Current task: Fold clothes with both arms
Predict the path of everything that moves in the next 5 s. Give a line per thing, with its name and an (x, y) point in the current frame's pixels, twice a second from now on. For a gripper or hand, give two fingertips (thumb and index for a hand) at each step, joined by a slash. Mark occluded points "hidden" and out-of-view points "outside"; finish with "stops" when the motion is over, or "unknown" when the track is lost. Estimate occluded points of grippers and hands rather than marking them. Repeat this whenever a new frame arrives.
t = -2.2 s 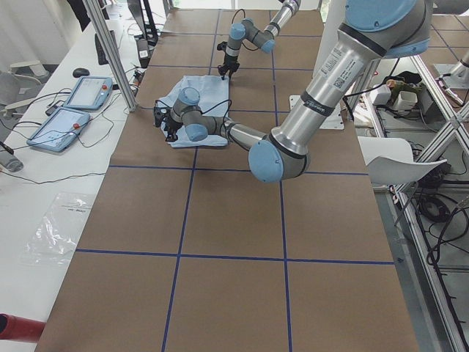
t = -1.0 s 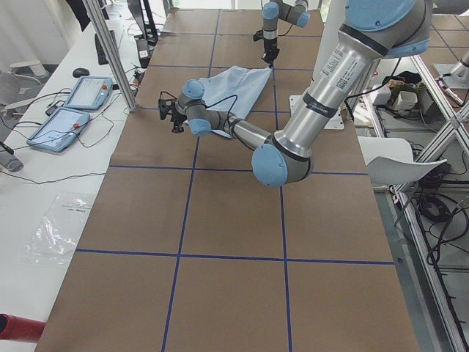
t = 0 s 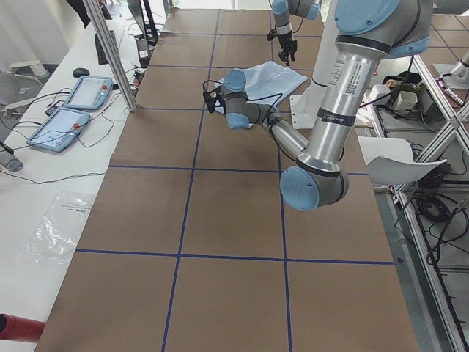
light blue shirt: (256, 92) (256, 92) (256, 92) (256, 92) (256, 92) (254, 93) (249, 96) (237, 102) (223, 107) stops
robot's left gripper: (232, 113)/(227, 102) (251, 116)/(244, 105) (261, 123)/(255, 113) (259, 122)/(253, 114) (256, 124)/(251, 117) (246, 124)/(245, 123) (227, 125)/(227, 125) (187, 122)/(187, 121) (171, 115)/(171, 114) (180, 119)/(176, 109) (188, 122)/(184, 109)
robot's right gripper: (279, 66)/(286, 61) (247, 63)/(258, 58) (237, 60)/(248, 56) (236, 60)/(247, 55) (236, 60)/(246, 55) (235, 60)/(246, 56) (235, 61)/(246, 56) (235, 61)/(245, 57) (233, 63)/(244, 58) (237, 72)/(247, 67) (252, 85)/(262, 80)

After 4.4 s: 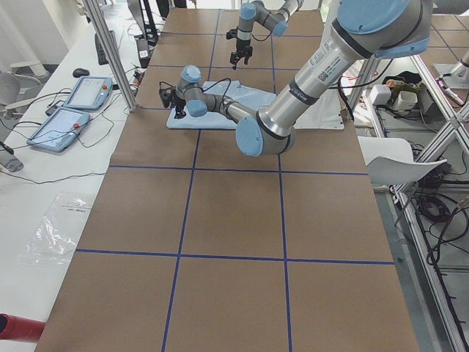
robot's left gripper: (175, 117)/(172, 109) (187, 121)/(182, 109) (189, 122)/(185, 110) (190, 123)/(185, 111) (190, 123)/(186, 110) (190, 122)/(186, 110) (193, 119)/(188, 107) (208, 114)/(202, 101) (248, 123)/(242, 111) (268, 126)/(262, 116) (272, 125)/(265, 116)
robot's right gripper: (235, 70)/(245, 65) (248, 82)/(258, 77) (260, 91)/(270, 86) (261, 95)/(271, 91) (261, 97)/(270, 93) (264, 96)/(265, 95) (265, 92)/(265, 92) stops

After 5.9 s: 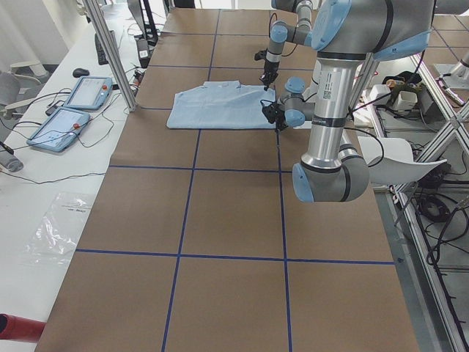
light blue shirt: (223, 107) (223, 107) (223, 107) (224, 105) (218, 105) (213, 104) (209, 104) (206, 104) (202, 104) stops
robot's left gripper: (276, 130)/(269, 121) (275, 129)/(271, 124) (274, 122)/(274, 122) (276, 107)/(276, 107) (260, 95)/(260, 95) (229, 98)/(229, 98) (203, 103)/(203, 103) (186, 113)/(186, 113) (177, 117)/(177, 117) (176, 120)/(176, 120) (174, 120)/(171, 110)
robot's right gripper: (265, 90)/(265, 90) (265, 90)/(265, 90) (265, 90)/(265, 90) (267, 80)/(267, 80) (253, 71)/(253, 71) (229, 70)/(229, 70) (207, 76)/(207, 76) (189, 82)/(190, 82) (182, 86)/(182, 86) (180, 87)/(181, 87) (172, 84)/(184, 81)

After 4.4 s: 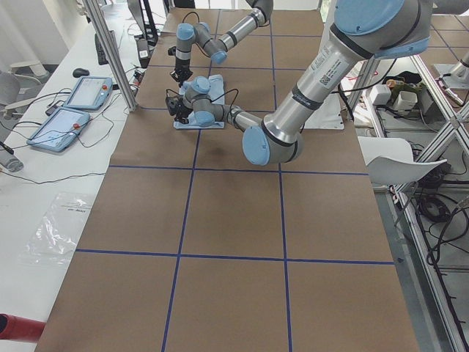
robot's left gripper: (176, 120)/(176, 120) (175, 121)/(173, 113) (174, 120)/(171, 109) (169, 147)/(172, 134) (158, 185)/(166, 172) (149, 211)/(161, 197) (166, 215)/(181, 195) (181, 208)/(196, 188) (185, 208)/(198, 188) (196, 217)/(207, 195) (195, 215)/(207, 193)
robot's right gripper: (180, 87)/(181, 87) (175, 86)/(184, 84) (171, 69)/(184, 66) (186, 42)/(196, 38) (209, 18)/(213, 12) (223, 4)/outside (227, 4)/outside (228, 4)/outside (230, 5)/outside stops

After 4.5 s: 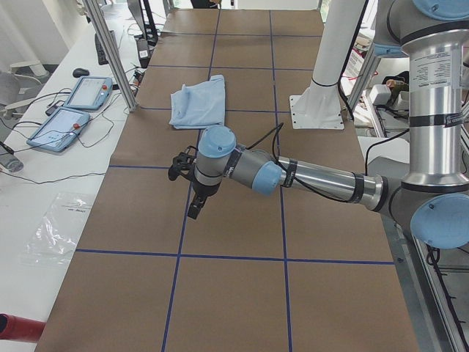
robot's left gripper: (196, 217)/(207, 195) (195, 215)/(207, 193) (183, 197)/(197, 177) (156, 172)/(175, 154) (147, 167)/(167, 149) (150, 177)/(169, 158) (175, 213)/(189, 190) (180, 227)/(192, 202) (188, 238)/(198, 212) (190, 243)/(199, 216) (190, 243)/(199, 217)

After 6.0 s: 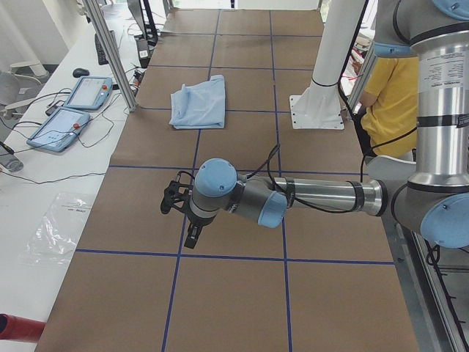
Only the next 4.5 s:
light blue shirt: (199, 104) (199, 104) (199, 104) (207, 111) (217, 118) (230, 127) (265, 148) (280, 149) (295, 151) (306, 152)
grabber stick with green handle: hidden (352, 65) (340, 69) (326, 77) (312, 84) (298, 91) (289, 86) (291, 85) stops
hand on the left: outside (374, 78)/(370, 73) (393, 102)/(388, 99) (392, 114)/(387, 113) (386, 122)/(382, 124) (373, 133)/(368, 137) (283, 164)/(274, 168) (302, 152)/(296, 156) (323, 139)/(317, 144) (338, 130)/(333, 136)
hand on the right: outside (392, 87)/(387, 83) (394, 87)/(388, 84) (382, 80)/(376, 80) (365, 70)/(361, 74) (350, 62)/(347, 69) (350, 67)/(347, 74) (357, 71)/(353, 78) (363, 76)/(359, 82) (368, 78)/(364, 84)
robot's left gripper: (190, 241)/(199, 215) (190, 242)/(199, 215) (189, 242)/(198, 215) (186, 237)/(196, 211) (184, 234)/(195, 209) (183, 231)/(194, 205) (180, 223)/(193, 199) (181, 226)/(194, 202) stops

